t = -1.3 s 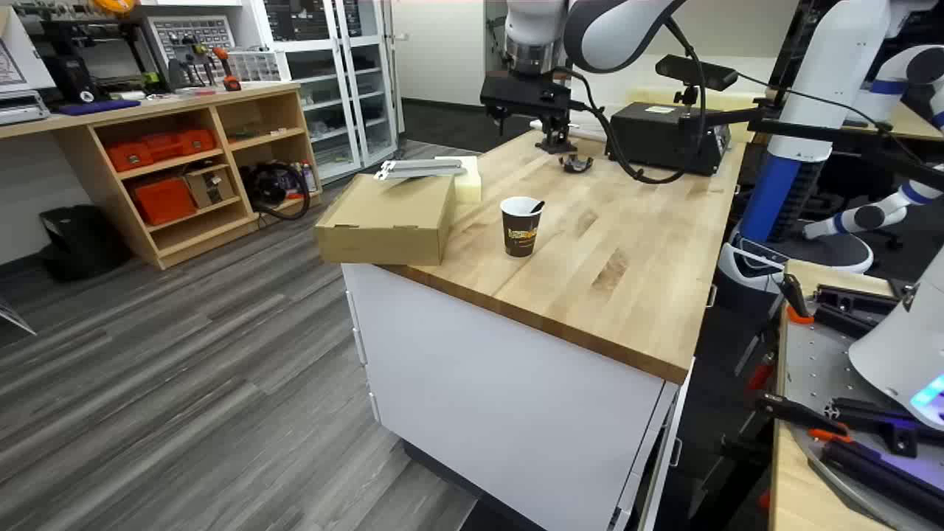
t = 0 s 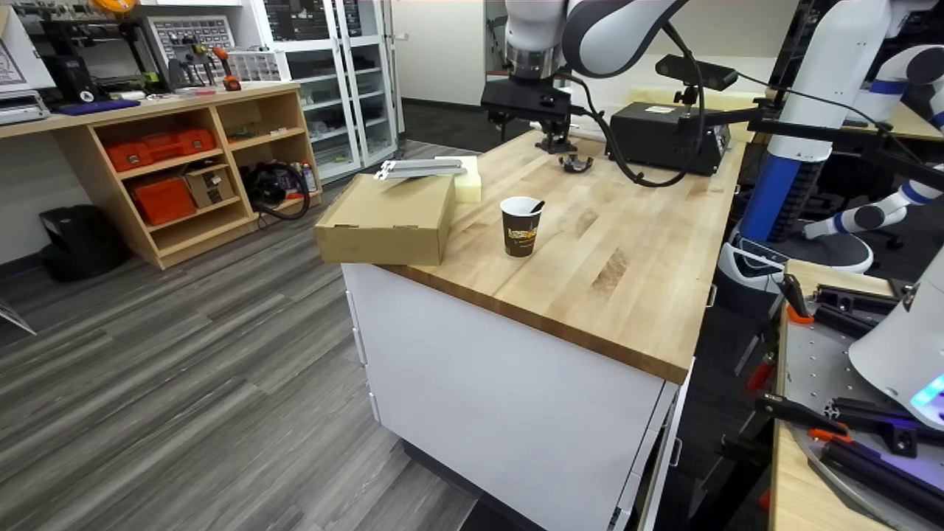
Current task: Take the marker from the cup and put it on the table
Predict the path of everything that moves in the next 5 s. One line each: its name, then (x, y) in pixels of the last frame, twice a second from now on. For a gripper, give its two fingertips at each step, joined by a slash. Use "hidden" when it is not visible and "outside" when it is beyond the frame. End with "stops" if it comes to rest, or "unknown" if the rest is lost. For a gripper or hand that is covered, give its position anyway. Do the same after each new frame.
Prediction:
robot gripper: (501, 142)/(549, 149) (504, 159)/(549, 168) (505, 175)/(550, 183) (508, 187)/(550, 195) (512, 197)/(548, 204) (516, 207)/(547, 213) (517, 210)/(546, 215) (517, 210)/(544, 215) (518, 211)/(543, 215) (514, 208)/(540, 212) (510, 205)/(537, 209)

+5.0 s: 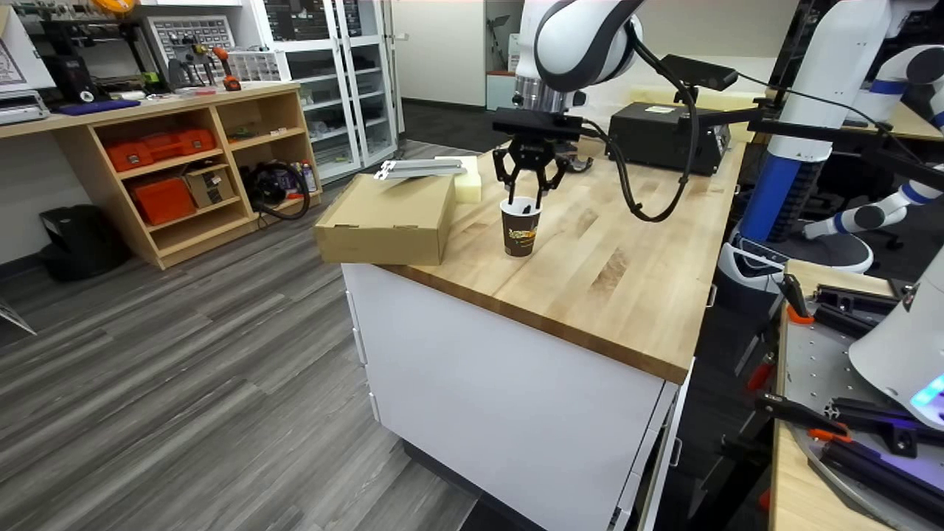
black marker: (521, 226) (521, 226) (521, 226) (522, 226) (522, 225) (523, 216) (530, 188) (545, 164) (573, 152) (603, 153) (600, 199)
robot gripper: (510, 205)/(537, 209) (512, 207)/(540, 211) (518, 208)/(540, 211) (522, 208)/(536, 210) (525, 207)/(532, 208) (524, 198)/(531, 200) (529, 173)/(537, 174) (544, 150)/(552, 151) (572, 139)/(580, 140) (600, 142)/(609, 143) (605, 144)/(620, 145)

